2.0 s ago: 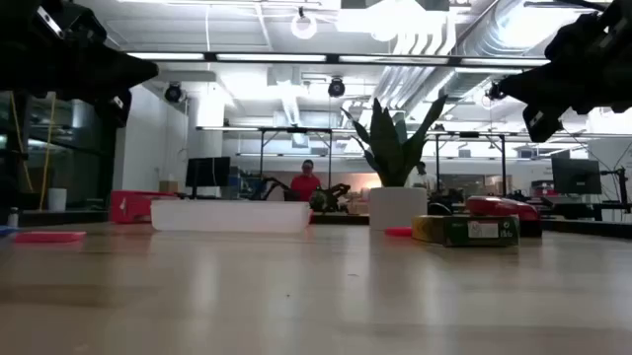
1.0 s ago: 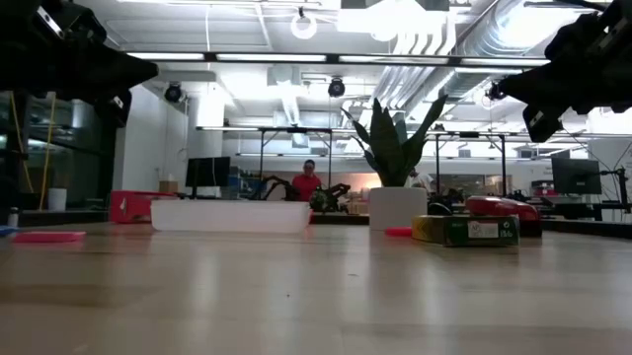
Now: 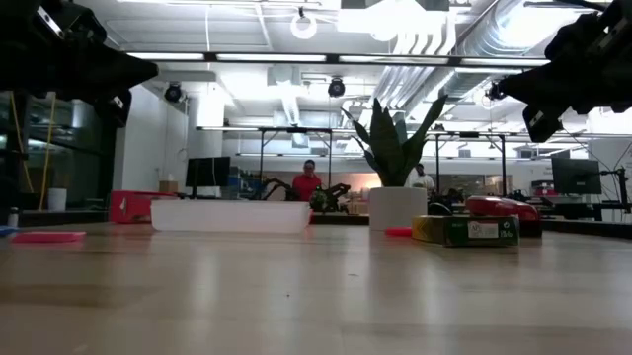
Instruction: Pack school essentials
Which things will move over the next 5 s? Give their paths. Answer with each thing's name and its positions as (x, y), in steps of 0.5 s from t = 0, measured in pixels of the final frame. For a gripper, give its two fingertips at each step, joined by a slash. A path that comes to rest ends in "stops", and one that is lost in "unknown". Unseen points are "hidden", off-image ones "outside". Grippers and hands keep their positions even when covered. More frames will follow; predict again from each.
green and yellow crayon box: (465, 230) (465, 230) (465, 230) (465, 230) (465, 230) (465, 230) (465, 230) (465, 230) (465, 230) (466, 230) (445, 185)
robot's left gripper: (157, 71)/(157, 71) (156, 16)/(156, 16) outside outside outside outside outside stops
robot's right gripper: (498, 90)/(498, 90) (498, 90)/(498, 90) (498, 90)/(498, 90) (494, 82)/(494, 83) outside outside outside (455, 106)/(466, 127) (479, 204)/(510, 219) (463, 225)/(489, 238) (469, 210)/(470, 211)

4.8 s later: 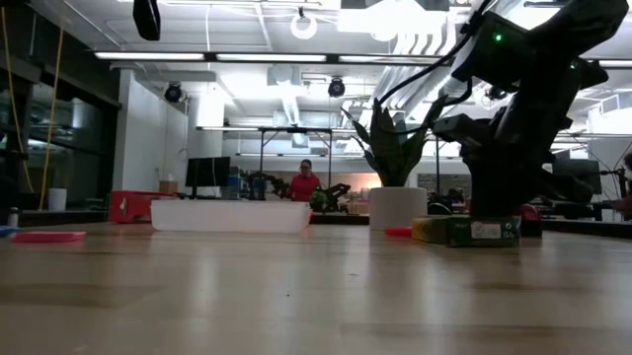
green and yellow crayon box: (467, 230) (412, 118) (366, 41) (329, 33) (308, 23) (305, 18) (299, 20) (283, 22) hidden hidden hidden
robot's left gripper: outside outside (222, 2)/outside (265, 26)/outside (276, 30)/outside (293, 30)/outside (297, 19)/(299, 12) (273, 19)/(275, 12) outside outside (222, 110)/(225, 103)
robot's right gripper: (472, 229)/(477, 232) (417, 123)/(417, 123) (379, 47)/(379, 48) (337, 36)/(337, 36) (322, 18)/(322, 18) (320, 14)/(320, 14) (320, 15)/(320, 15) (346, 3)/(354, 17) outside outside outside

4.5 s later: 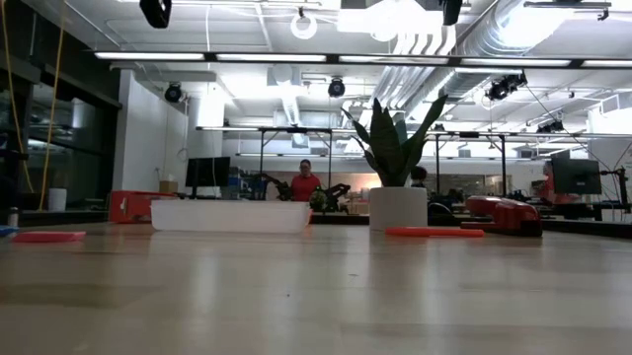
green and yellow crayon box: hidden hidden hidden (204, 190) (202, 190) (199, 191) (195, 197) (186, 205) (185, 208) (184, 216) (184, 219)
robot's left gripper: outside (222, 110)/(225, 103) (205, 183)/(211, 179) (201, 188)/(207, 184) (197, 190)/(209, 184) (195, 188)/(212, 178) (211, 148)/(224, 139) (175, 161)/(177, 160) (175, 179)/(175, 179) (178, 197)/(178, 197) (233, 62)/(233, 62)
robot's right gripper: outside outside outside outside/(395, 4) stops

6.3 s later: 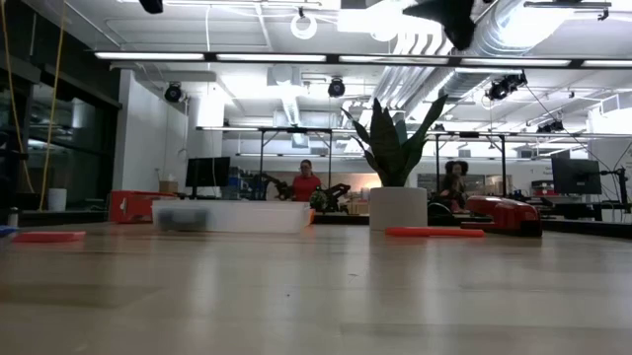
shiny dark and yellow packet: hidden hidden hidden hidden hidden (439, 18) hidden hidden (275, 107) (274, 180) (277, 194)
robot's right gripper: outside/(402, 13) outside outside outside outside (395, 26)/(395, 26) outside outside (291, 136)/(291, 136) (294, 183)/(294, 183) (289, 194)/(289, 194)

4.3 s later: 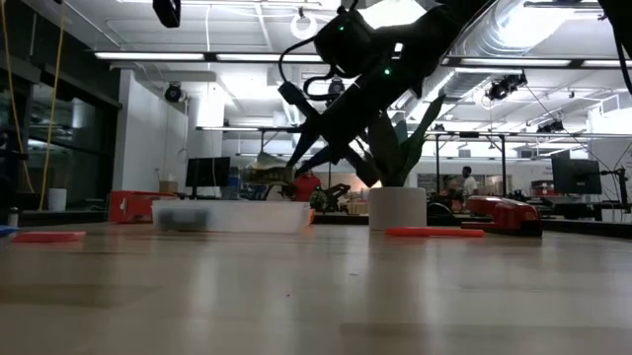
shiny dark and yellow packet: (267, 172) (280, 190) (273, 200) (269, 214) (269, 221) stops
red pen: (434, 232) (434, 232) (434, 232) (434, 232) (434, 232) (434, 232) (434, 232) (434, 232) (434, 232) (434, 232) (429, 217)
robot's right gripper: (287, 173)/(287, 173) (298, 186)/(299, 187) (289, 200)/(290, 200) (283, 194)/(295, 206) (292, 139)/(310, 158) (363, 29)/(368, 54) outside outside (399, 44)/(396, 65) (428, 193)/(423, 195) (444, 240)/(439, 237)

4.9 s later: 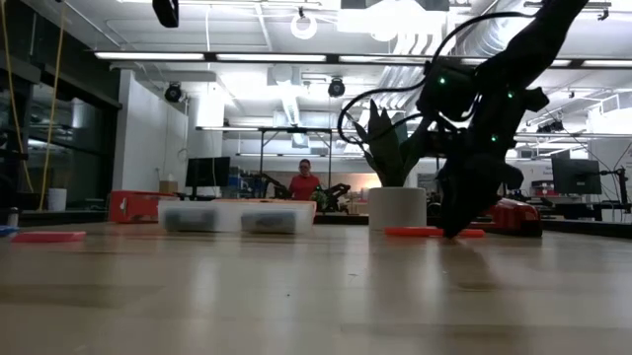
red pen: (434, 232) (406, 160) (377, 89) (350, 49) (328, 55) (305, 81) (282, 137) (260, 192) hidden hidden hidden
robot's right gripper: (444, 238)/(437, 234) (450, 241)/(449, 241) (424, 157)/(424, 157) (357, 2)/(357, 2) (354, 7)/(354, 7) (289, 108)/(289, 108) (271, 186)/(271, 186) (269, 193)/(269, 193) (268, 193)/(270, 192) (291, 168)/(291, 170) (362, 181)/(360, 185)

